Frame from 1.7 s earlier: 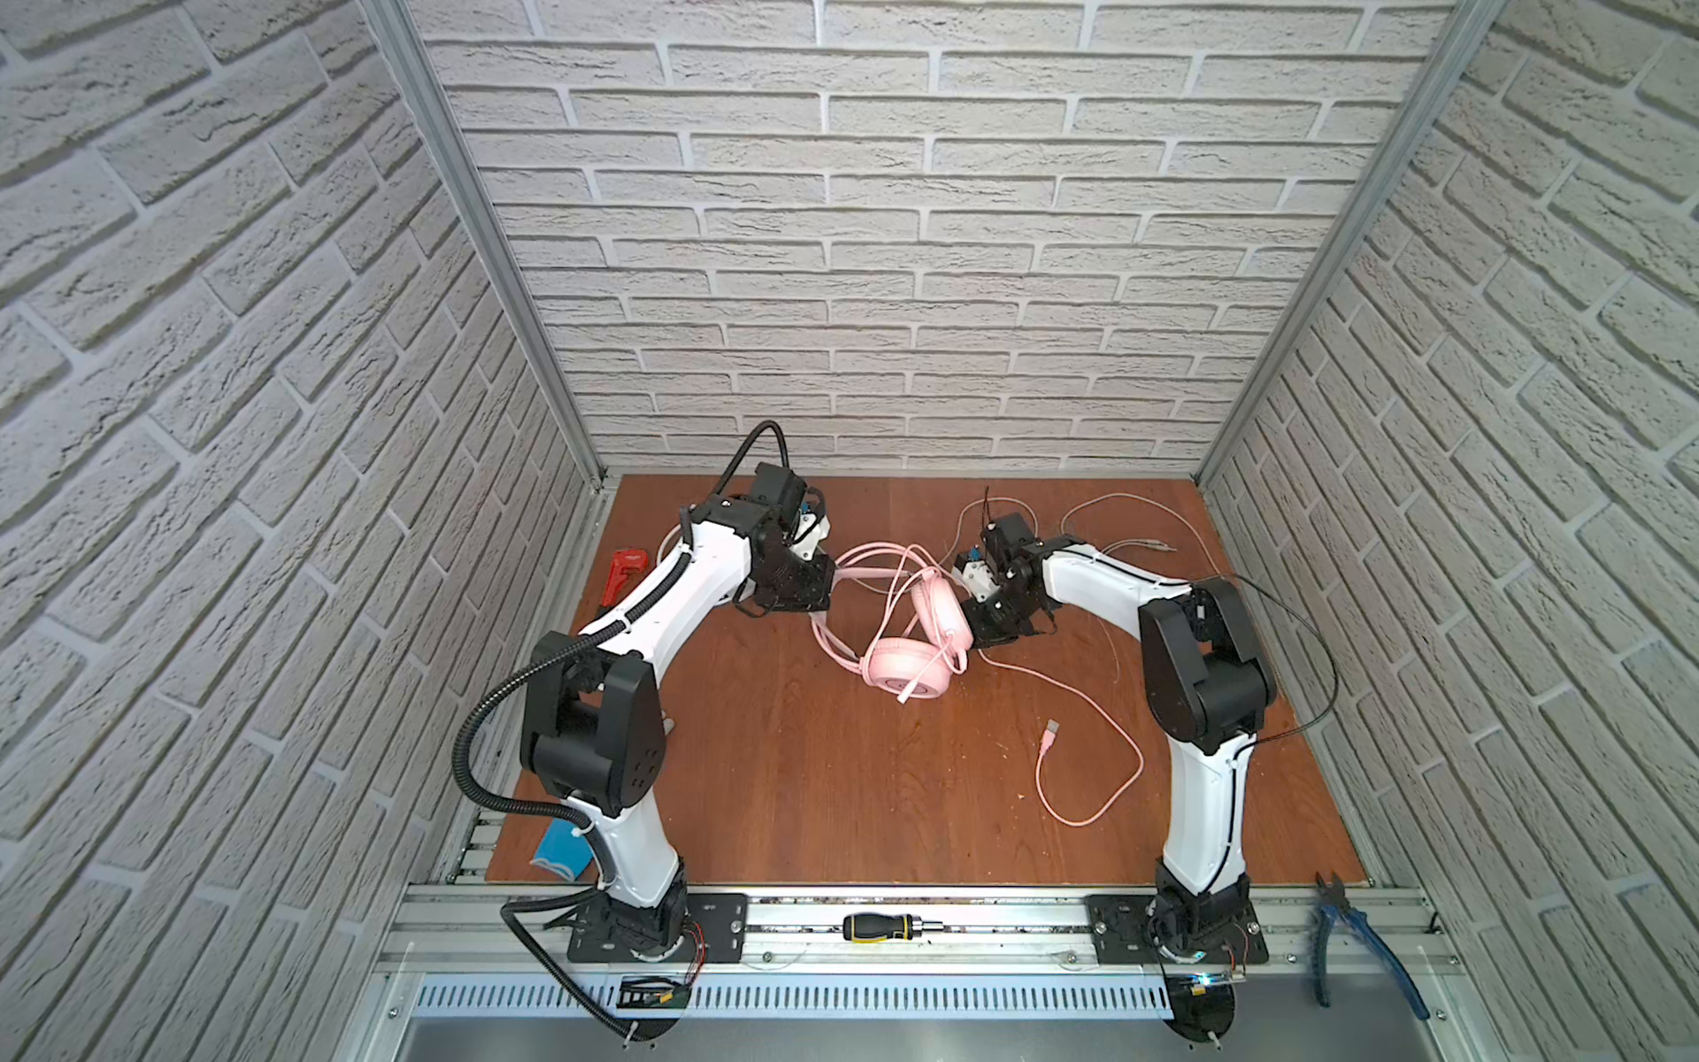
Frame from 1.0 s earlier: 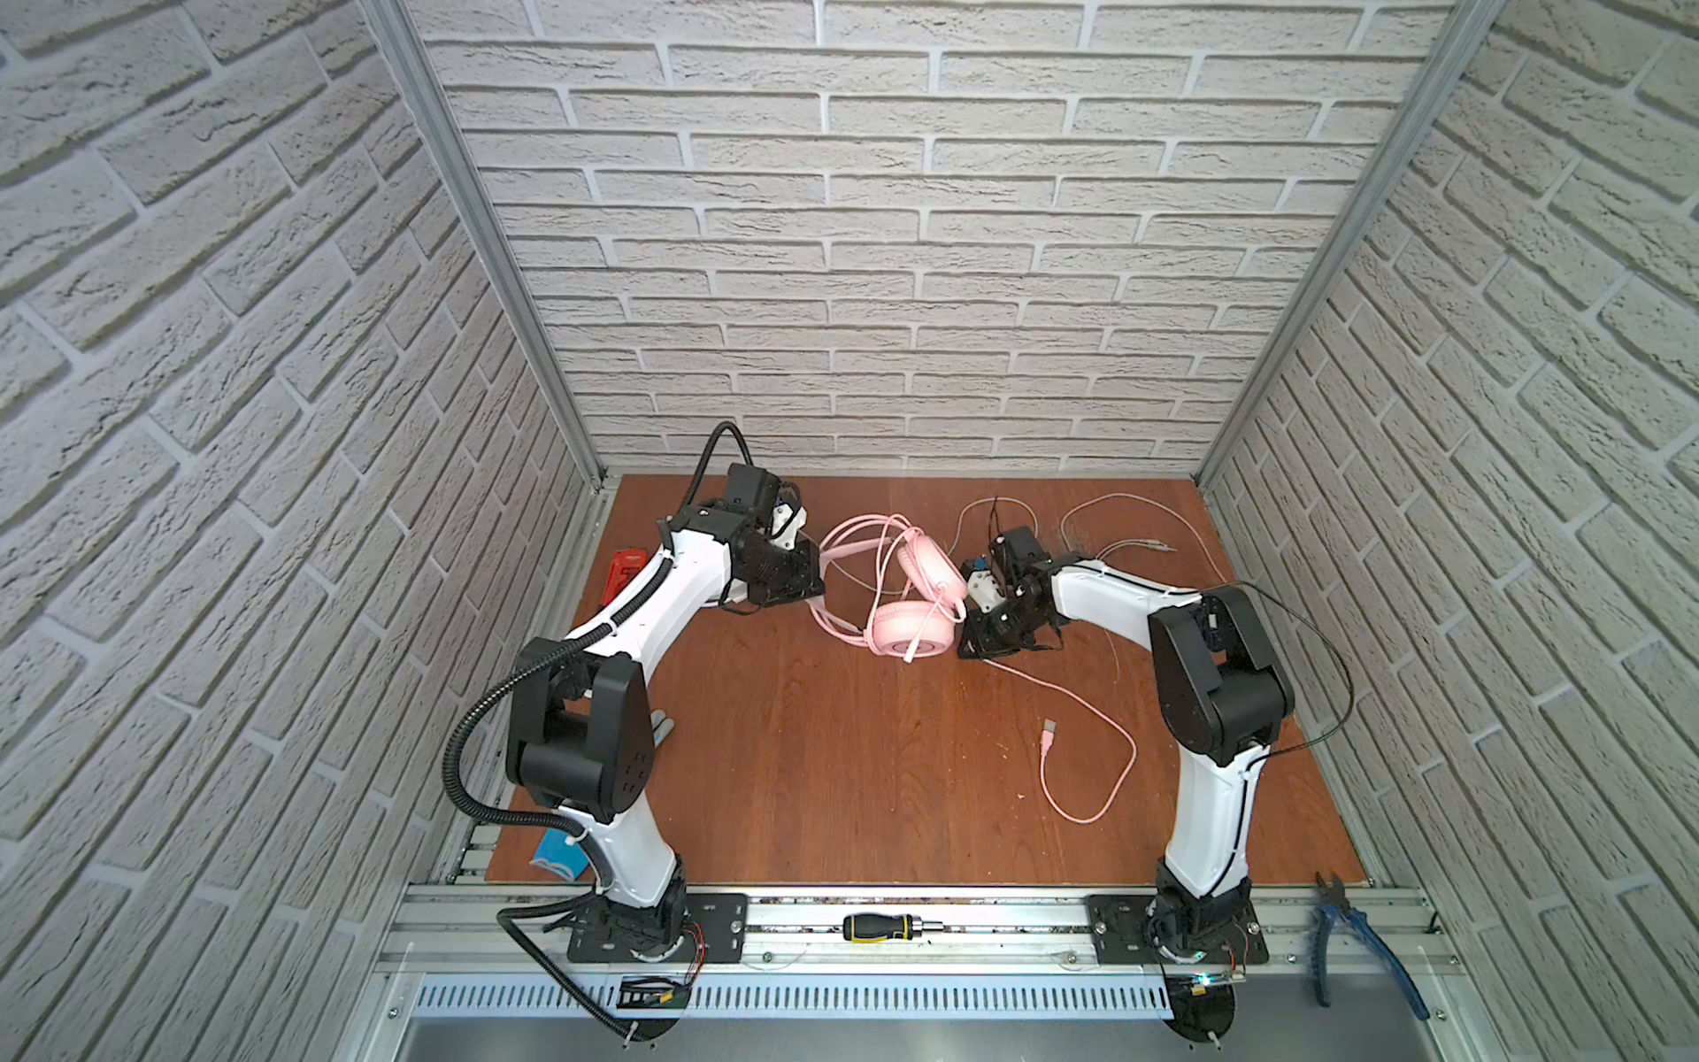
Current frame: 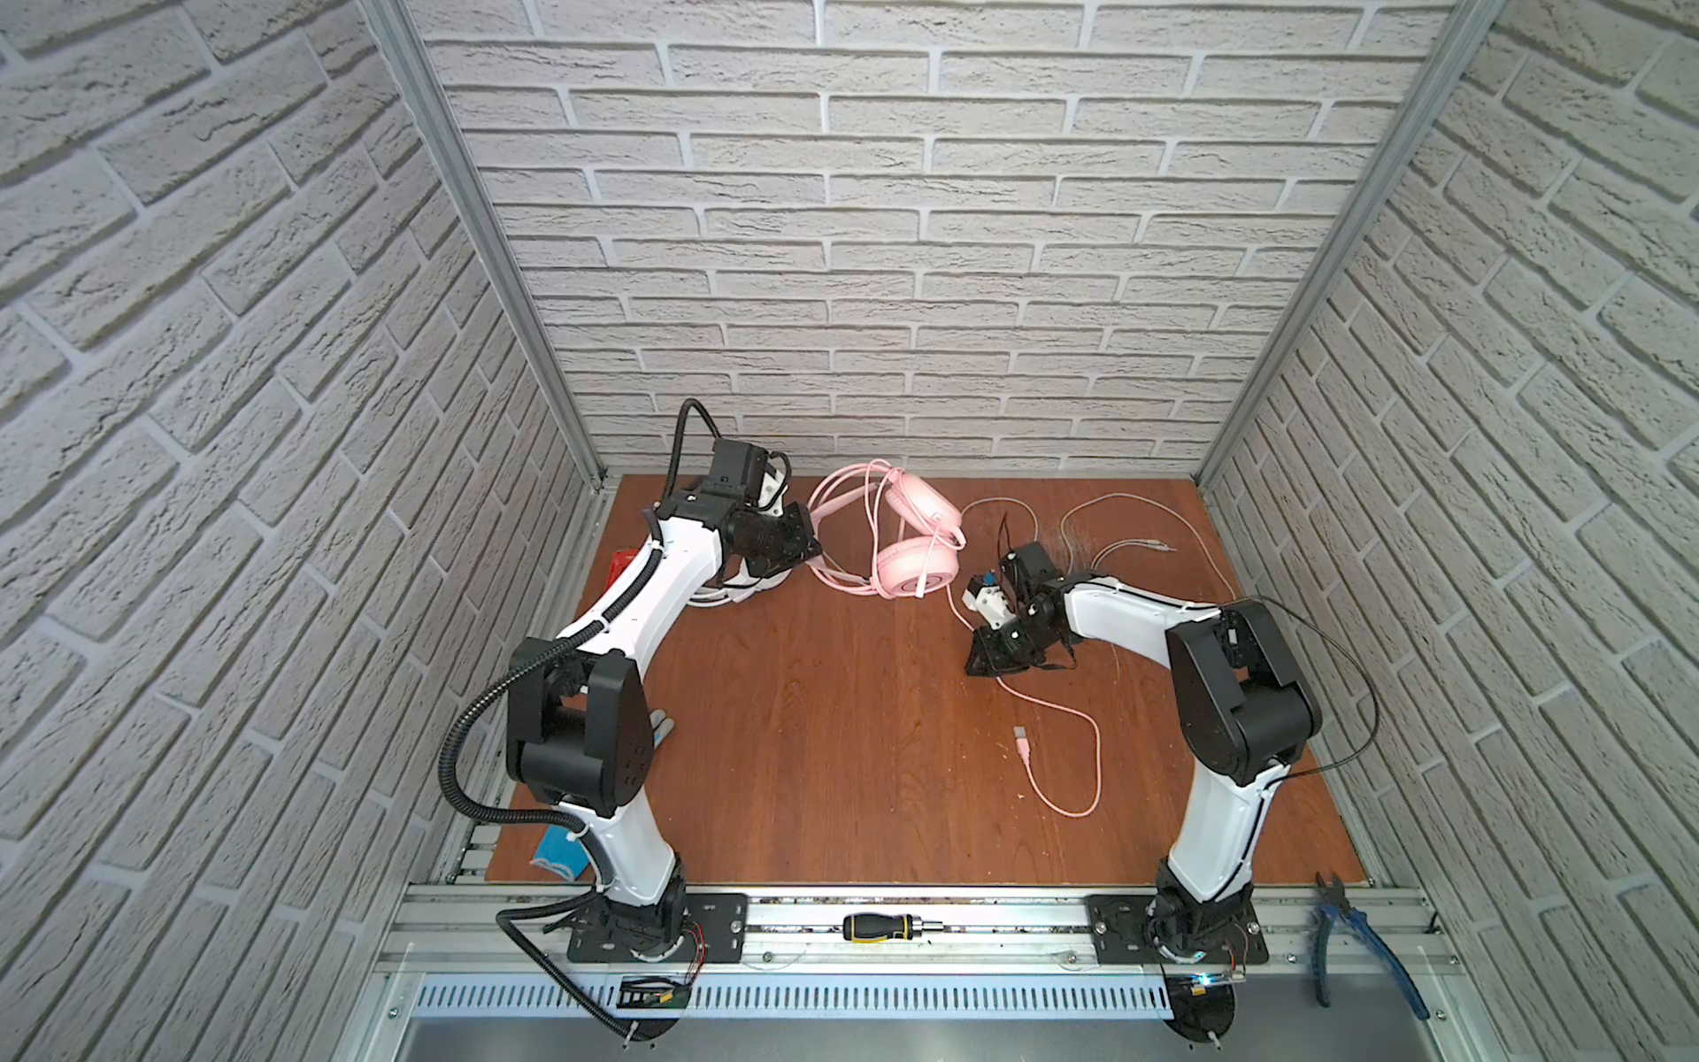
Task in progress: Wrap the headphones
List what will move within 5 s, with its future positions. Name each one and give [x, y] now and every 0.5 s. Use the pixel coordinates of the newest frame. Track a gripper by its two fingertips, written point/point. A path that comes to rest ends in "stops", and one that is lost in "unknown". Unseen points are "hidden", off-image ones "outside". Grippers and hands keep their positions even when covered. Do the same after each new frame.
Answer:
pink headphones with cable: [887, 531] [878, 522] [868, 519] [859, 518] [852, 523] [857, 530] [866, 552] [868, 580] [875, 609] [884, 626] [888, 634]
robot's left gripper: [817, 552]/[819, 551] [805, 546]/[808, 544] [794, 562]/[796, 560] [786, 557]/[788, 554] [778, 559]/[780, 556] [777, 560]/[779, 558] [785, 576]/[788, 574] [790, 584]/[793, 584] [795, 597]/[799, 597] [805, 600]/[808, 600] [814, 604]/[817, 605]
robot's right gripper: [968, 676]/[979, 674] [972, 681]/[977, 680] [967, 690]/[969, 690] [947, 698]/[949, 696] [931, 698]/[932, 696] [901, 677]/[902, 675] [892, 669]/[893, 666] [898, 651]/[899, 648] [917, 630]/[918, 627] [923, 608]/[924, 606] [930, 595]/[933, 591]

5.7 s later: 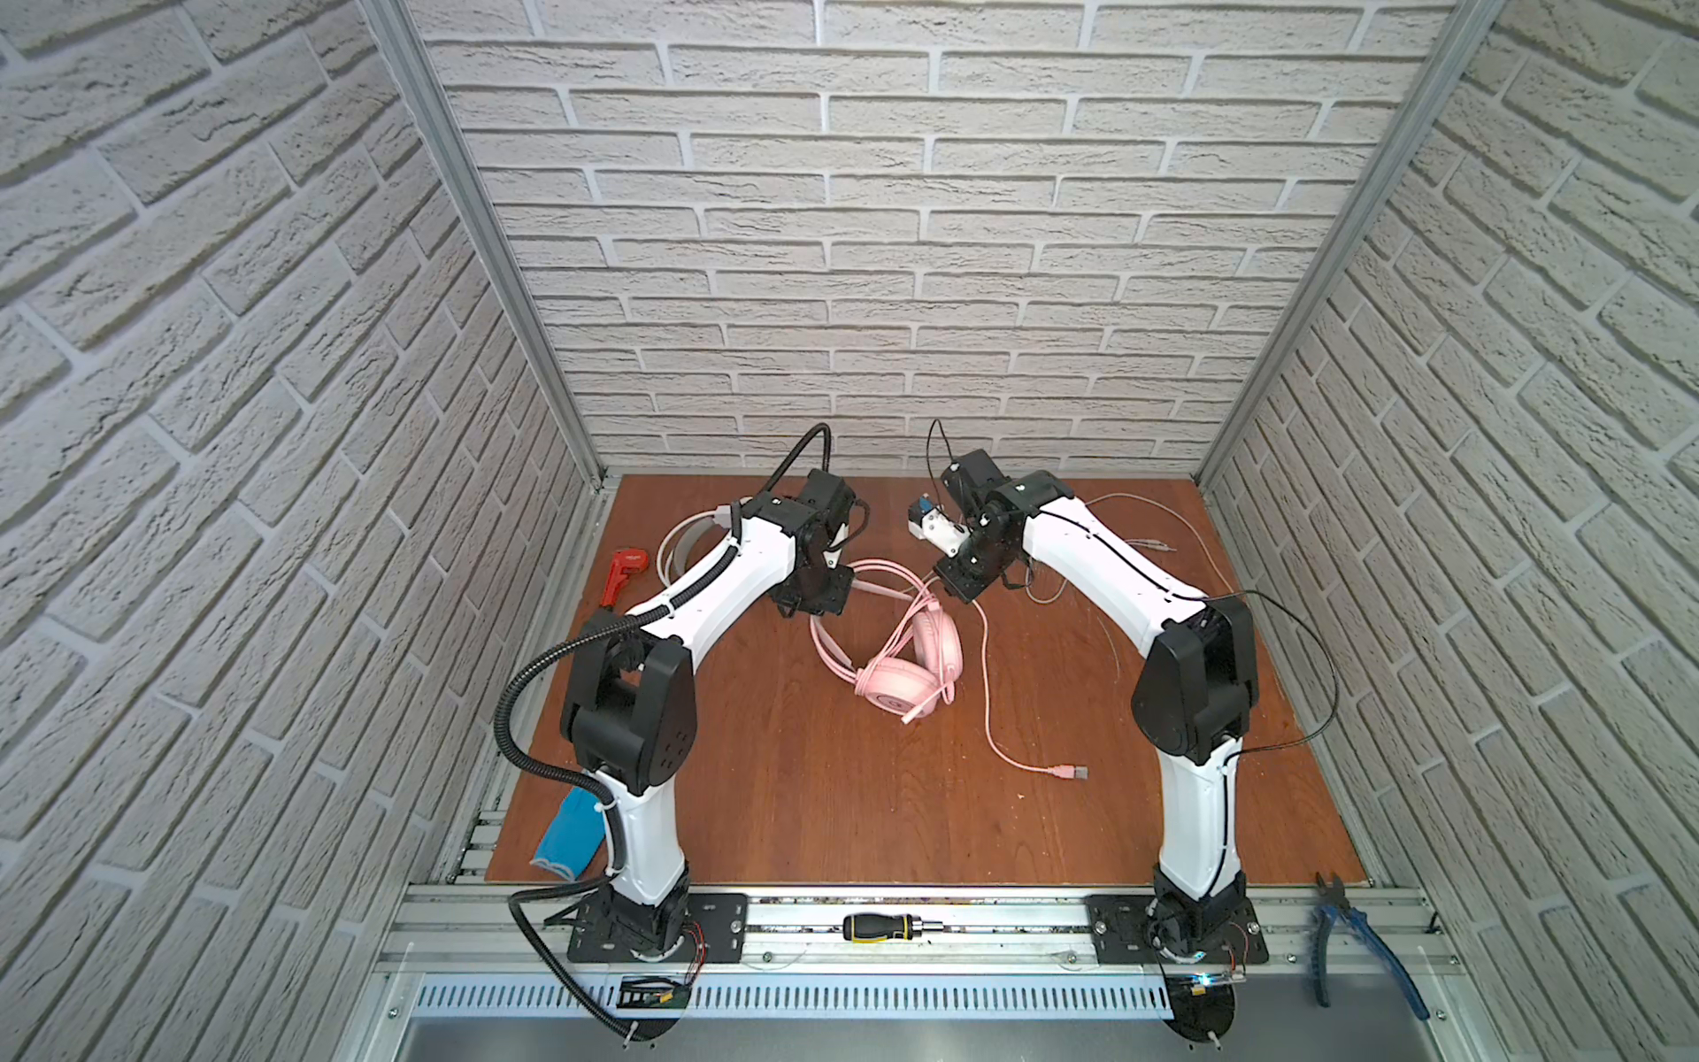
pink headphones with cable: [892, 643] [894, 643] [895, 636] [896, 613] [899, 587] [899, 571] [893, 572] stops
robot's right gripper: [951, 590]/[956, 586] [957, 609]/[967, 604] [954, 643]/[967, 638] [953, 663]/[964, 660] [952, 674]/[963, 671] [950, 681]/[961, 679] [949, 691]/[964, 688] [970, 700]/[984, 696] [980, 709]/[999, 702] stops

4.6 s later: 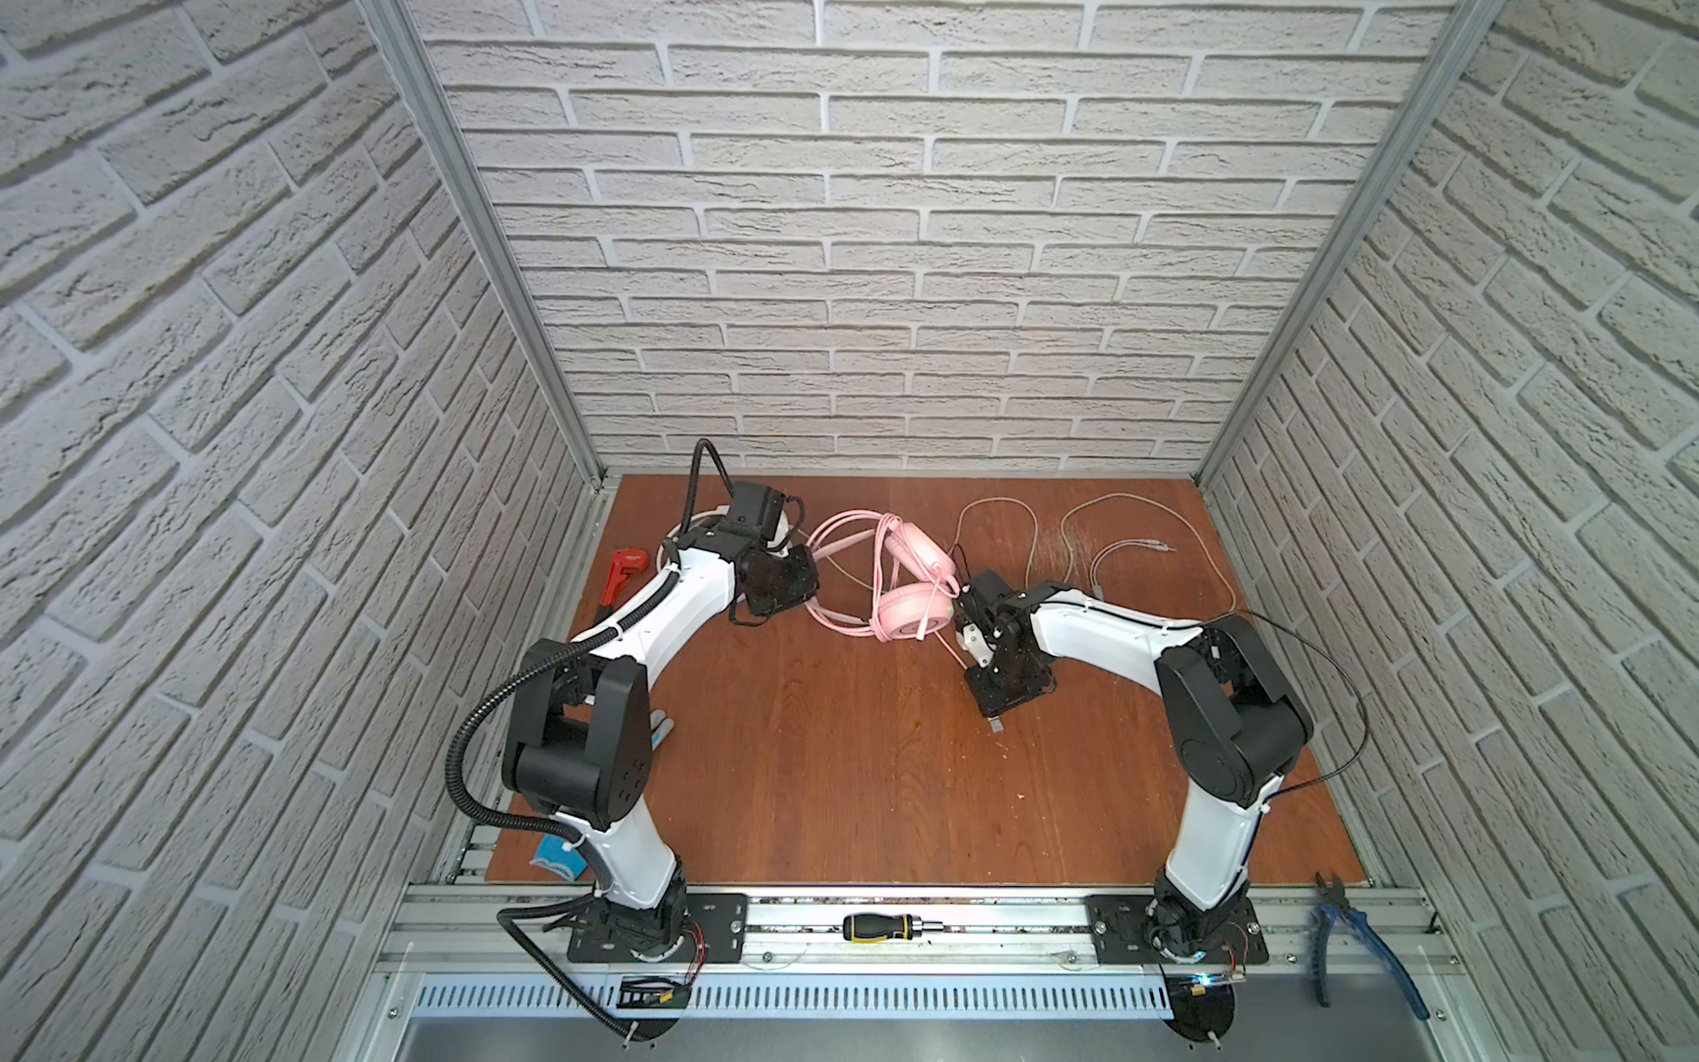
pink headphones with cable: [887, 576] [885, 573] [882, 574] [876, 572] [876, 569] [886, 568] [893, 581] [896, 598] [904, 616] [912, 631] [916, 638]
robot's left gripper: [811, 594]/[814, 592] [809, 593]/[812, 592] [810, 596]/[813, 594] [806, 601]/[809, 599] [807, 605]/[809, 603] [815, 590]/[818, 588] [820, 601]/[823, 600] [821, 612]/[824, 611] [831, 617]/[834, 617] [839, 626]/[842, 625] [840, 633]/[843, 632]
robot's right gripper: [983, 716]/[1003, 706] [990, 717]/[998, 713] [995, 726]/[1003, 723] [999, 724]/[1008, 719] [979, 721]/[986, 715] [951, 709]/[957, 701] [938, 713]/[942, 704] [927, 689]/[931, 680] [909, 646]/[914, 637] [905, 620]/[912, 614] [900, 625]/[907, 619]

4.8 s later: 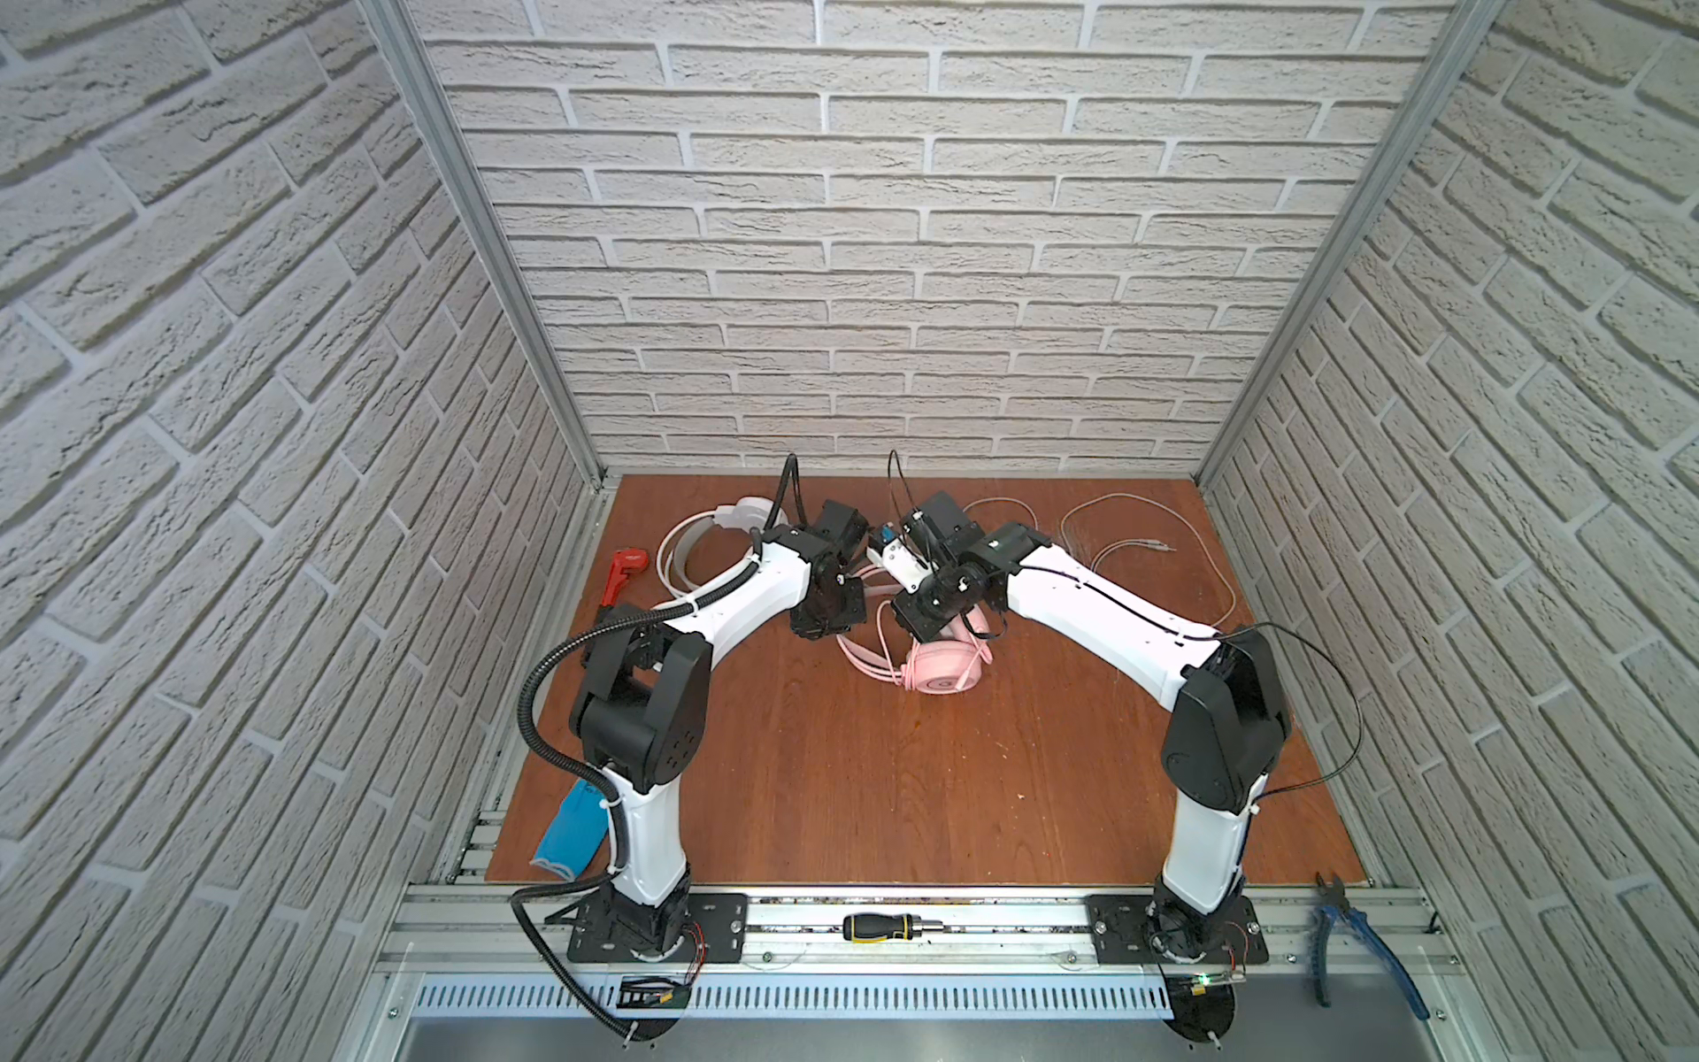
pink headphones with cable: [916, 637] [916, 640] [916, 640] [916, 643] [914, 645] [879, 645] [841, 662] [831, 698] stops
robot's left gripper: [841, 630]/[844, 629] [841, 631]/[844, 630] [840, 633]/[844, 632] [841, 638]/[844, 637] [839, 642]/[842, 642] [802, 652]/[805, 652] [739, 683]/[743, 682] [744, 713]/[747, 712] [764, 705]/[768, 704] [763, 702]/[775, 699] [752, 690]/[788, 679]
robot's right gripper: [902, 620]/[909, 614] [898, 623]/[906, 618] [904, 624]/[912, 618] [903, 623]/[917, 613] [920, 612]/[946, 597] [946, 624]/[1001, 598] [950, 636]/[1004, 609] [960, 646]/[1016, 620] [970, 651]/[1028, 626] stops

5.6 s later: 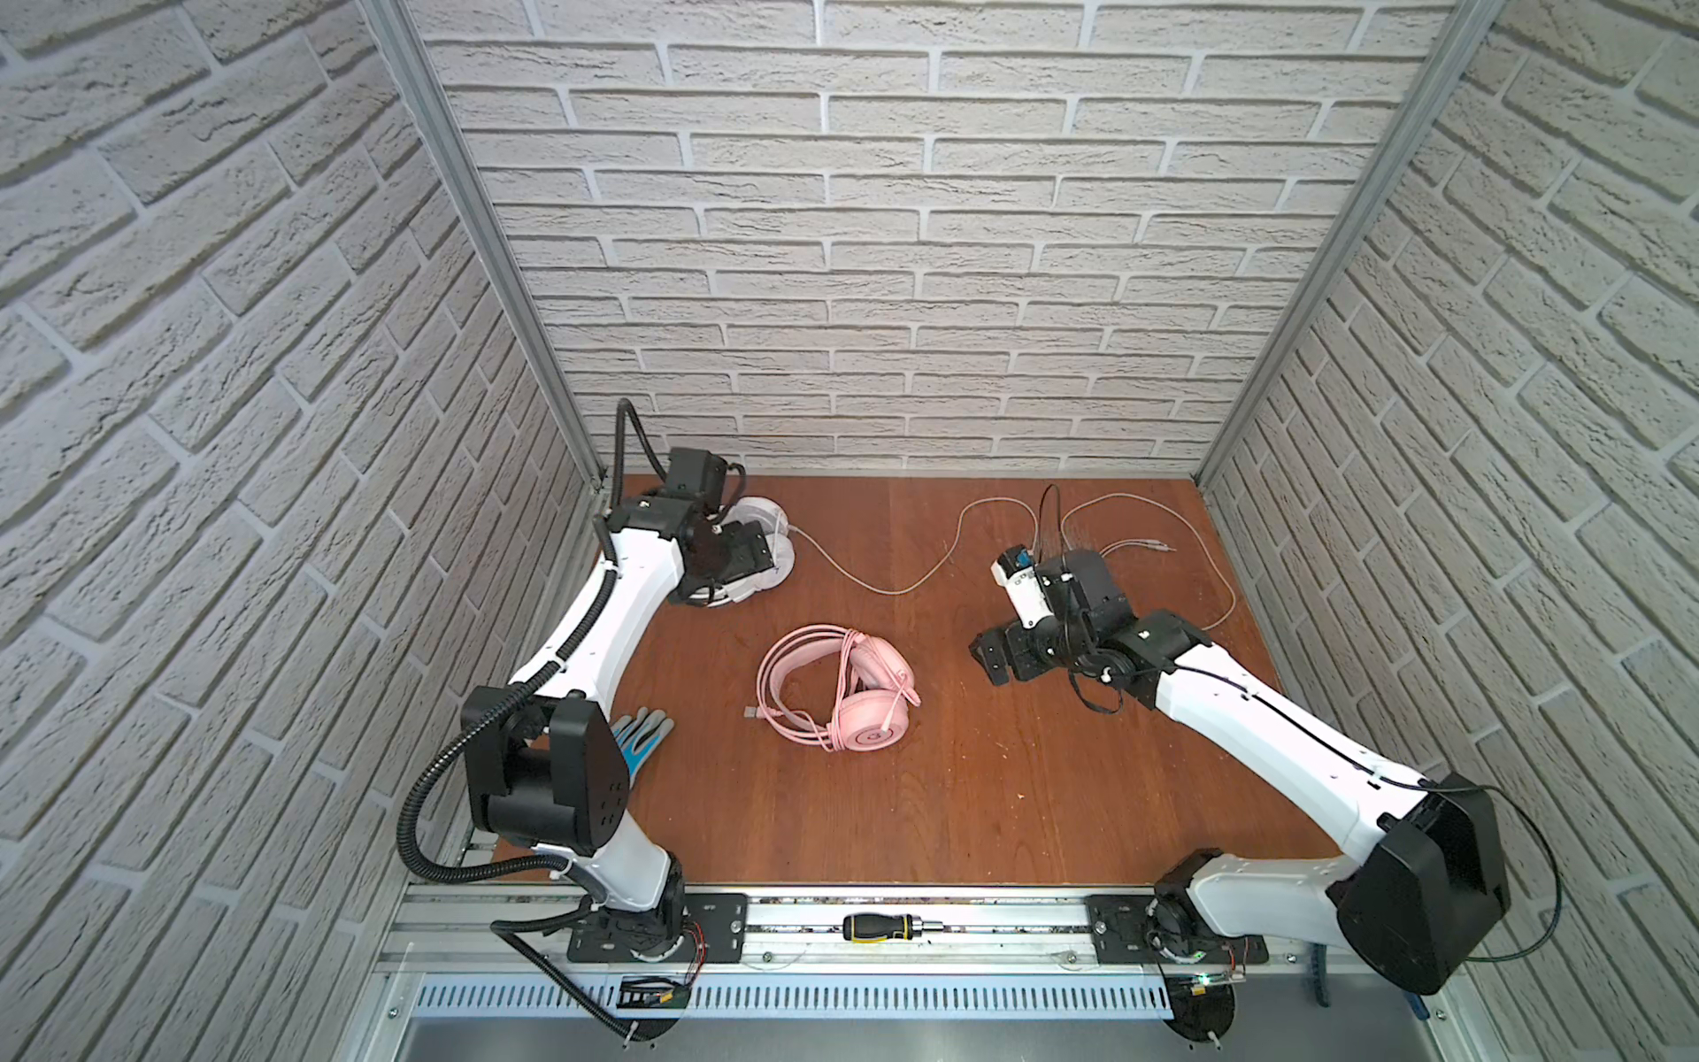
white headphones with cable: [730, 550] [730, 550] [731, 550] [745, 555] [790, 568] [812, 576] stops
robot's left gripper: [697, 586]/[759, 562] [648, 581]/[707, 566] [658, 595]/[703, 587] [678, 593]/[703, 589] [726, 592]/[744, 592] [743, 595]/[773, 593] [726, 571]/[773, 568] [725, 575]/[767, 575] [730, 579]/[772, 579] [736, 588]/[770, 591] [748, 588]/[761, 589]

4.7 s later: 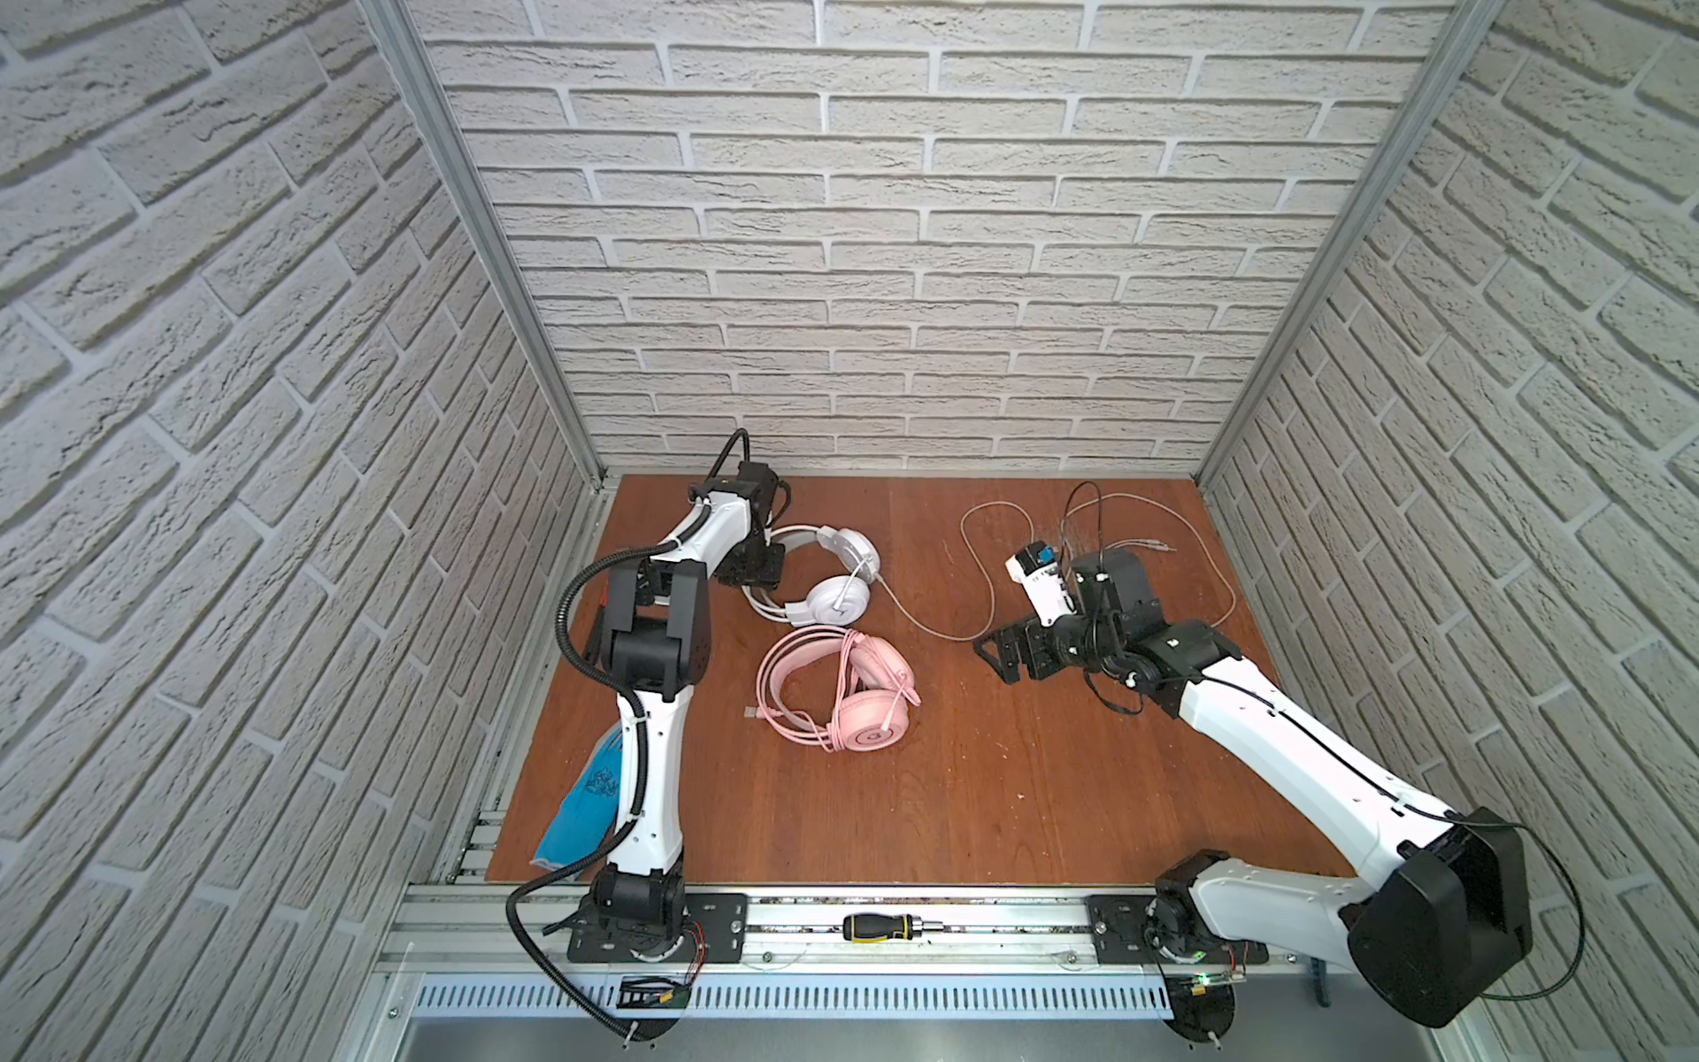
white headphones with cable: [812, 576] [823, 581] [835, 567] [855, 538] [880, 519] [886, 500] [887, 484] [877, 475] [867, 477] [863, 486] [860, 494]
robot's left gripper: [742, 587]/[769, 590] [757, 588]/[758, 588] [766, 570]/[769, 569] [788, 539]/[791, 539] [810, 524]/[813, 523] [814, 502]/[817, 502] [813, 497]/[816, 495] [803, 491]/[806, 489] [797, 503]/[800, 502] [790, 513]/[793, 511] [791, 520]/[794, 519]
robot's right gripper: [976, 646]/[1027, 622] [978, 648]/[1030, 625] [982, 649]/[1035, 626] [982, 635]/[1028, 615] [951, 597]/[987, 582] [923, 588]/[944, 581] [907, 598]/[922, 596] [923, 617]/[927, 617] [965, 633]/[966, 632] [994, 636]/[996, 634] [968, 650]/[970, 648]

